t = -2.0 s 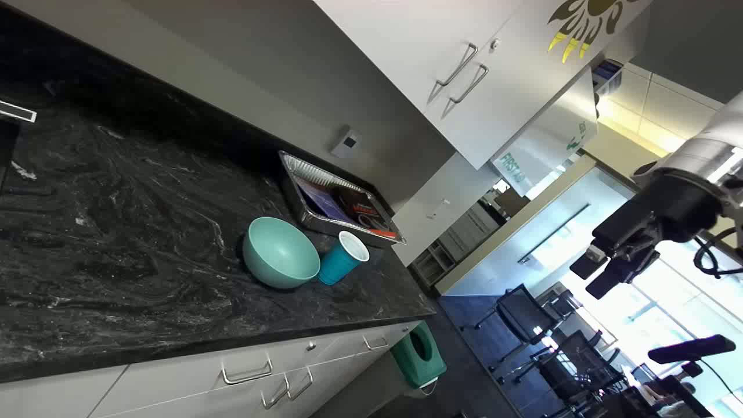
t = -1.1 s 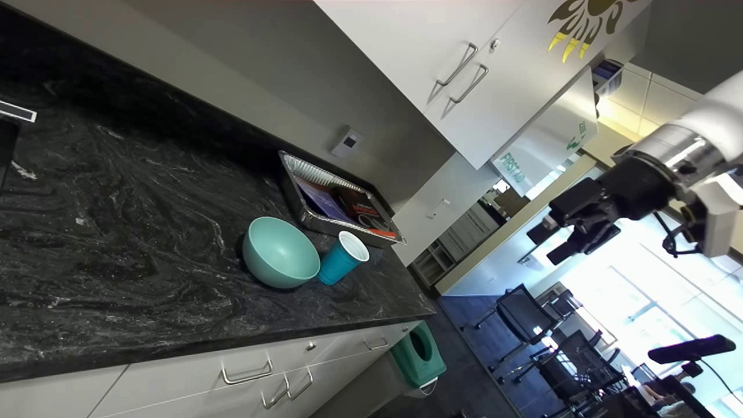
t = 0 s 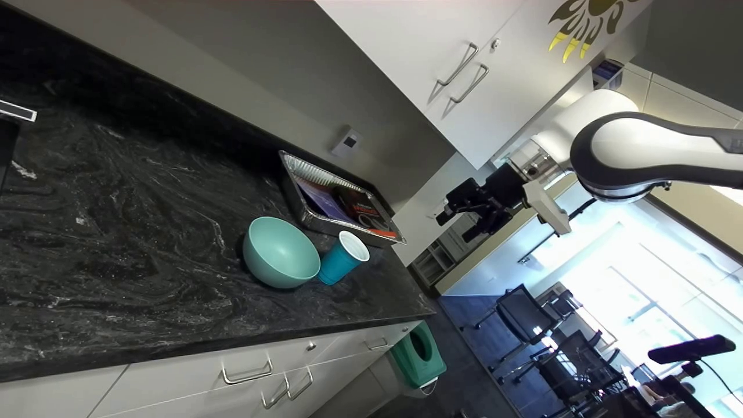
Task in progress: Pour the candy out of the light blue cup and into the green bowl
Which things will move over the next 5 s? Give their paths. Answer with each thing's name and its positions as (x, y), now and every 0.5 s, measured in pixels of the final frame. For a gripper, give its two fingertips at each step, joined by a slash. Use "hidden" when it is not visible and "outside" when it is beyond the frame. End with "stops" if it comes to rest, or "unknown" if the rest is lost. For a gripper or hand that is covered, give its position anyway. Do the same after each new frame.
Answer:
light blue cup: (344, 258) (344, 258) (344, 258) (344, 258) (344, 258) (344, 258) (344, 258) (345, 257) (347, 253) (361, 237) (365, 224)
gripper: (463, 238)/(439, 222) (445, 241)/(421, 227) (420, 252)/(395, 239) (407, 251)/(382, 238) (395, 254)/(370, 241) (385, 261)/(361, 247) (374, 267)/(353, 255) (364, 265)/(357, 261) (360, 258)/(359, 257) (375, 238)/(374, 237) (383, 220)/(382, 220)

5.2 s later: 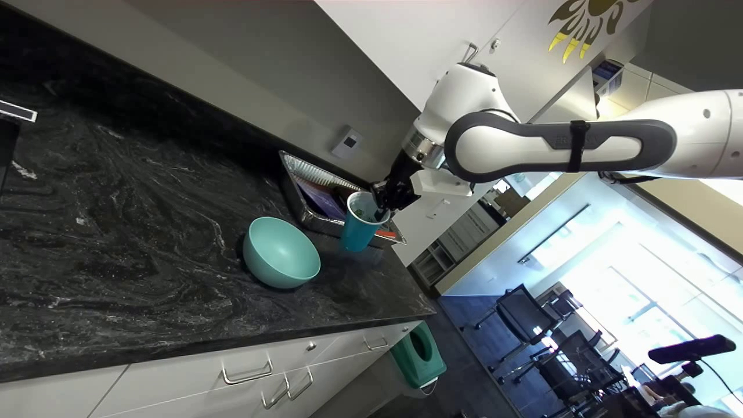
light blue cup: (363, 221) (353, 223) (342, 226) (331, 229) (332, 233) (342, 231) (347, 230) hidden hidden (346, 229) (344, 228)
gripper: (379, 218)/(377, 218) (360, 220)/(358, 220) (353, 223)/(352, 223) (348, 225)/(346, 225) (351, 229)/(349, 229) (360, 223)/(358, 223) (360, 221)/(359, 221) (354, 222)/(353, 222) (355, 222)/(353, 222) (355, 219)/(354, 219) (354, 215)/(353, 215)

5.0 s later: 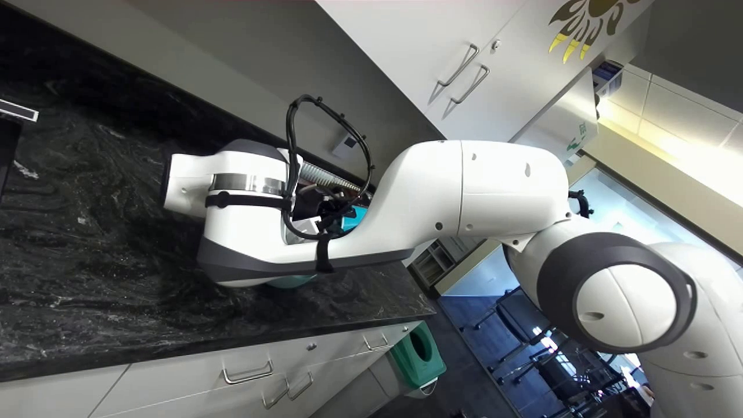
light blue cup: (344, 228) (340, 224) (338, 222) (338, 224) (338, 226) (338, 224) (337, 223) (341, 230) (350, 243) (351, 251) (350, 254)
gripper: (354, 215)/(353, 215) (354, 211)/(353, 212) (354, 209)/(353, 210) (354, 209)/(353, 210) (350, 217)/(348, 218) (351, 213)/(349, 214) (355, 217)/(353, 218) (355, 226)/(354, 226) (367, 247)/(365, 247) (368, 260)/(367, 259) (365, 262)/(364, 261)

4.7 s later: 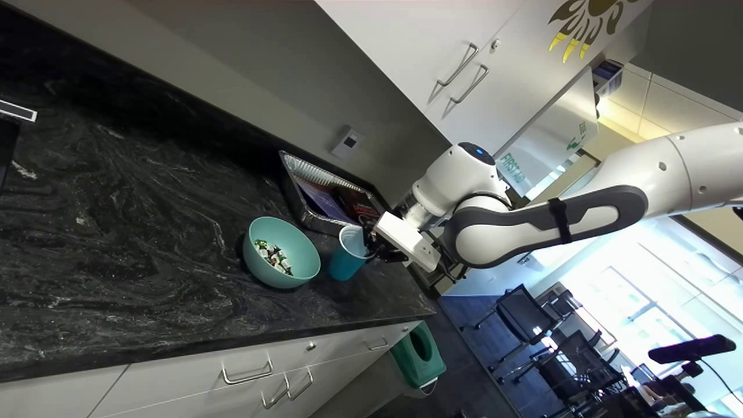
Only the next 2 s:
light blue cup: (351, 252) (348, 255) (344, 261) stops
gripper: (367, 260)/(365, 259) (364, 263)/(363, 262) (359, 269)/(358, 268) (360, 272)/(351, 265) (375, 265)/(351, 244)

